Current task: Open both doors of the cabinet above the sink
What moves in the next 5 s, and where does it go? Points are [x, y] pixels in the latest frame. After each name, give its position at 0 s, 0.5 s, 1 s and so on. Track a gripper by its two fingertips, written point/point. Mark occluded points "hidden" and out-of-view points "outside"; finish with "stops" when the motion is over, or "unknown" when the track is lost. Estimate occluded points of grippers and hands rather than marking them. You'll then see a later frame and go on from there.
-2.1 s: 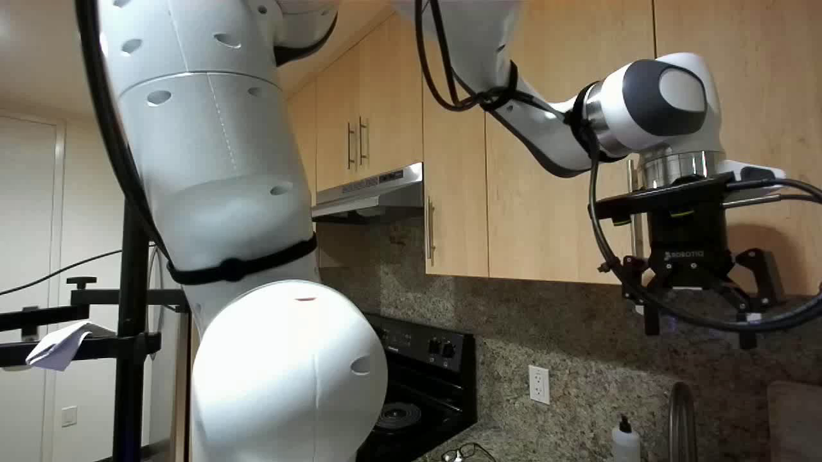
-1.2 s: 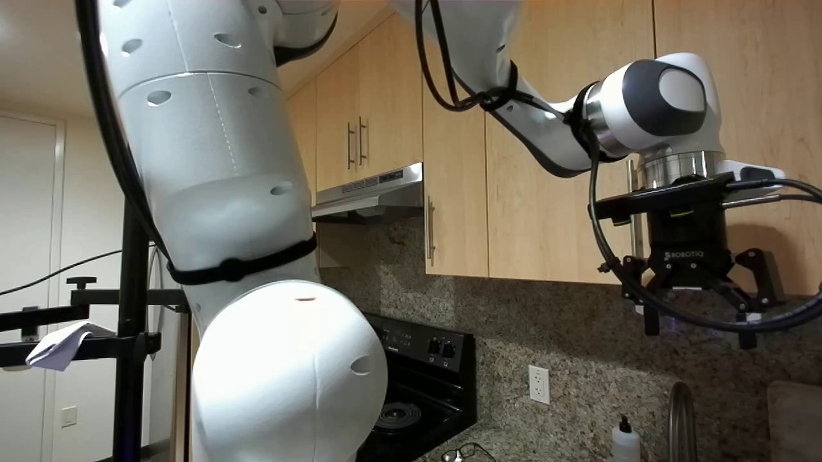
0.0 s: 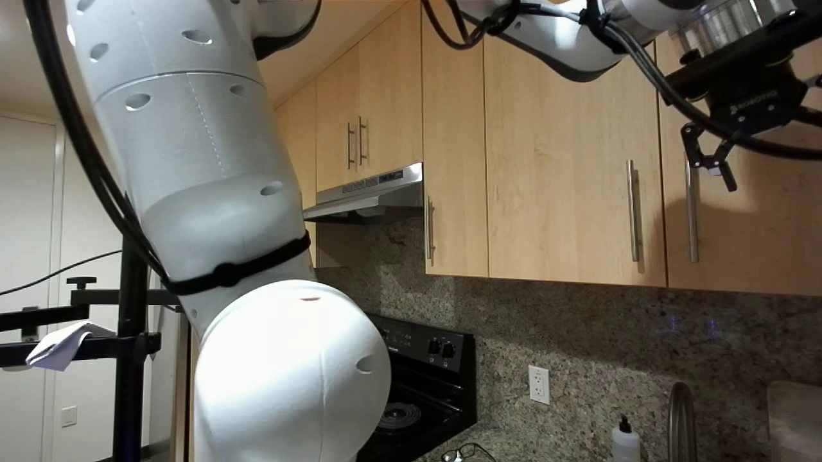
gripper: outside/[738, 188] [785, 147]/[705, 170] [758, 179]/[687, 192] [748, 192]/[676, 204] [733, 202]/[666, 212] [728, 190]/[665, 202] [719, 190]/[665, 202] [714, 203]/[667, 213] [735, 189]/[689, 201] [746, 193]/[702, 206] [742, 193]/[704, 205]

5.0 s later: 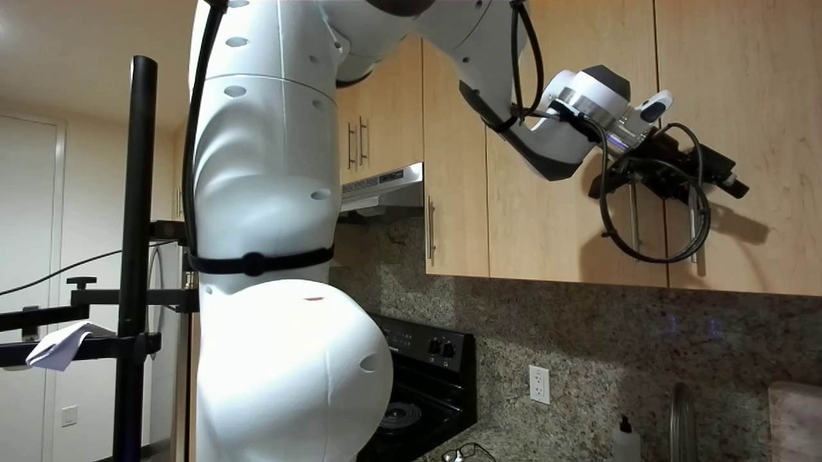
light wooden cabinet door with metal handle: [742, 145] [742, 145] [742, 145] [743, 146] [744, 147] [747, 149] [751, 150] [762, 153] [780, 157] [808, 160] hidden
gripper: [742, 193]/[704, 205] [741, 196]/[703, 205] [741, 197]/[702, 204] [745, 200]/[701, 203] [761, 193]/[706, 200] [780, 188]/[713, 198] [807, 182]/[726, 195] outside/[750, 189] outside/[803, 178] outside outside

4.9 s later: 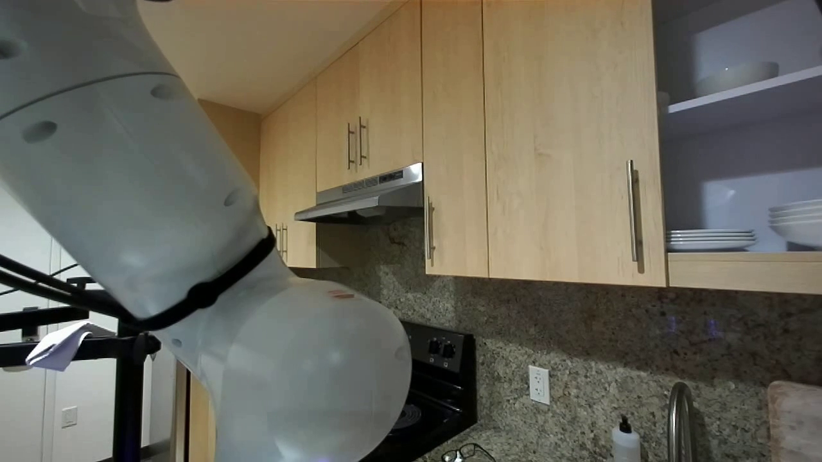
gripper: outside outside outside outside/[817, 163] [817, 142]/[673, 173] [686, 119]/[599, 153] [715, 119]/[646, 154] [781, 117]/[716, 156] outside/[760, 144] outside outside

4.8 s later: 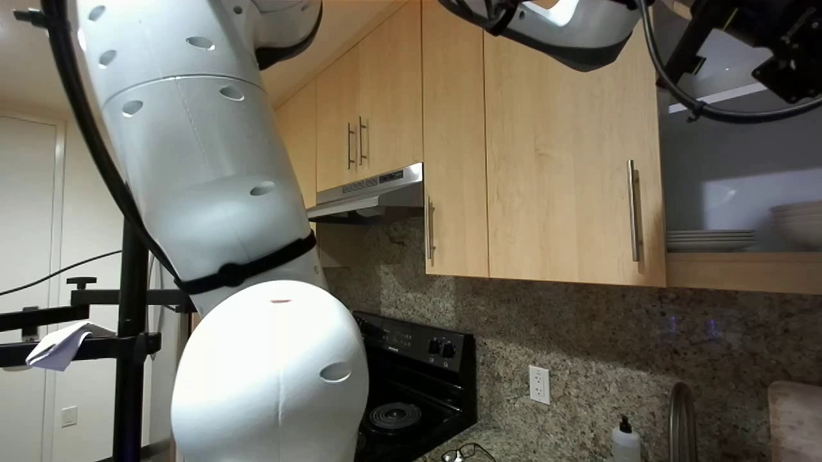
gripper: outside outside outside outside outside [775, 179]/[690, 192] [707, 168]/[641, 181] [697, 169]/[635, 179] [669, 172]/[616, 176] [656, 187]/[607, 187] [653, 190]/[607, 190]

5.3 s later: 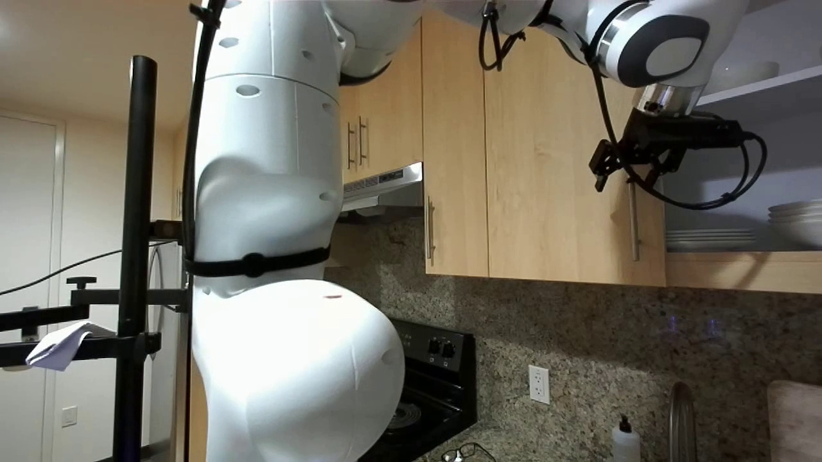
gripper: [644, 190]/[599, 191] [639, 194]/[596, 194] [637, 196]/[594, 194] [638, 200]/[594, 198] [642, 217]/[596, 213] [638, 211]/[592, 207] [633, 209]/[586, 206] [630, 210]/[584, 208] [629, 210]/[583, 212] [628, 210]/[582, 214] [627, 210]/[584, 222]

